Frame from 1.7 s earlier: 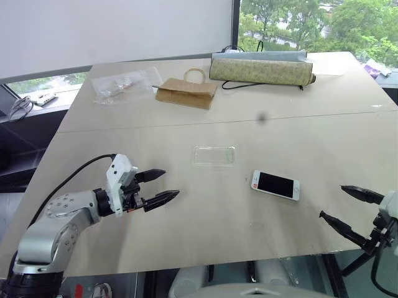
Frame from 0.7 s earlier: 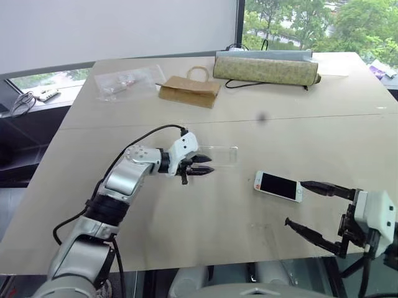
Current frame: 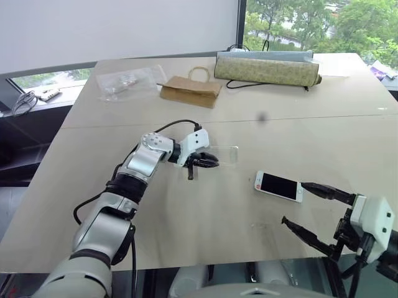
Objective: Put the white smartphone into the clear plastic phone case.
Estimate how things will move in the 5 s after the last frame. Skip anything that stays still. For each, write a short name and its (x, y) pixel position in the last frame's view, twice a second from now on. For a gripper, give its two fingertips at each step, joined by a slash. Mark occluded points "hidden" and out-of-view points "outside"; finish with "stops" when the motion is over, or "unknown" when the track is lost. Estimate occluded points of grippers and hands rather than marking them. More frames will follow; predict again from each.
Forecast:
clear plastic phone case: (216, 156) (218, 179) (220, 192) (221, 192) (223, 191) (221, 191) (216, 192) stops
white smartphone: (277, 186) (277, 186) (277, 186) (277, 186) (277, 186) (268, 182) (256, 176) (226, 192) (226, 193) (228, 188) (230, 188)
left gripper: (218, 160)/(219, 165) (219, 185)/(219, 189) (218, 198)/(219, 203) (201, 192)/(205, 209) (184, 186)/(192, 215) (178, 186)/(189, 215) (175, 184)/(188, 211) (169, 185)/(182, 211) stops
right gripper: (300, 184)/(282, 220) (298, 187)/(281, 224) (297, 188)/(281, 223) (294, 183)/(281, 214) (292, 179)/(281, 204) (280, 173)/(274, 198) (266, 166)/(264, 192) (237, 178)/(237, 205) (236, 180)/(236, 206) (239, 175)/(238, 201) (239, 174)/(241, 200)

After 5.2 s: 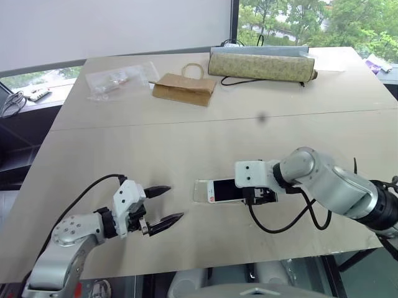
clear plastic phone case: (216, 192) (216, 192) (216, 192) (216, 192) (216, 192) (216, 192) (218, 192) (219, 191) (221, 191) (223, 192) (229, 192)
white smartphone: (231, 189) (229, 192) (229, 191) (229, 190) (228, 189) (228, 189) (229, 190) (230, 190) (231, 191) (234, 191) (241, 191)
left gripper: (172, 188)/(184, 214) (177, 191)/(187, 219) (173, 189)/(184, 218) (169, 188)/(180, 216) (172, 186)/(183, 212) (182, 190)/(187, 202) (187, 191)/(190, 198) (192, 190)/(193, 195) (195, 189)/(196, 192) (198, 189)/(199, 192) (204, 191)/(205, 193)
right gripper: (239, 175)/(242, 201) (238, 179)/(239, 205) (239, 176)/(238, 203) (239, 173)/(237, 201) (238, 168)/(234, 194) (234, 172)/(234, 179) (229, 177)/(229, 180) (223, 183)/(223, 186) (218, 189)/(217, 191) (216, 195)/(216, 198) (221, 180)/(221, 183)

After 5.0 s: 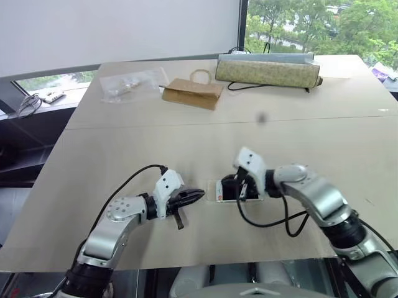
white smartphone: (241, 191) (242, 190) (243, 190) (243, 190) (240, 190) (235, 190) stops
right gripper: (221, 180)/(221, 183) (264, 182)/(264, 185) (267, 189)/(267, 191) (266, 191)/(266, 194) (267, 191)/(267, 194) (260, 191)/(260, 194) (256, 191)/(256, 194) (262, 189)/(262, 192) (255, 196)/(255, 199) (247, 197)/(247, 200) (241, 197)/(241, 200)

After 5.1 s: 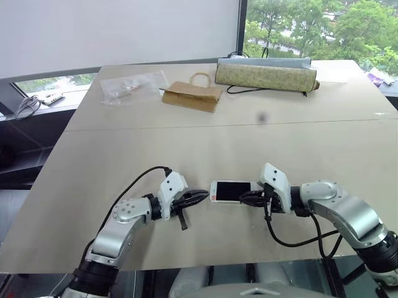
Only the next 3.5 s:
left gripper: (208, 191)/(209, 194) (210, 190)/(211, 193) (212, 190)/(213, 192) (212, 190)/(213, 193) (212, 191)/(213, 193) (212, 190)/(213, 192) (204, 185)/(208, 194) (189, 177)/(201, 197)
right gripper: (239, 197)/(239, 200) (244, 192)/(244, 195) (248, 186)/(248, 190) (249, 186)/(249, 189) (255, 190)/(255, 193) (256, 196)/(256, 199) (267, 190)/(262, 202) (285, 180)/(273, 206)

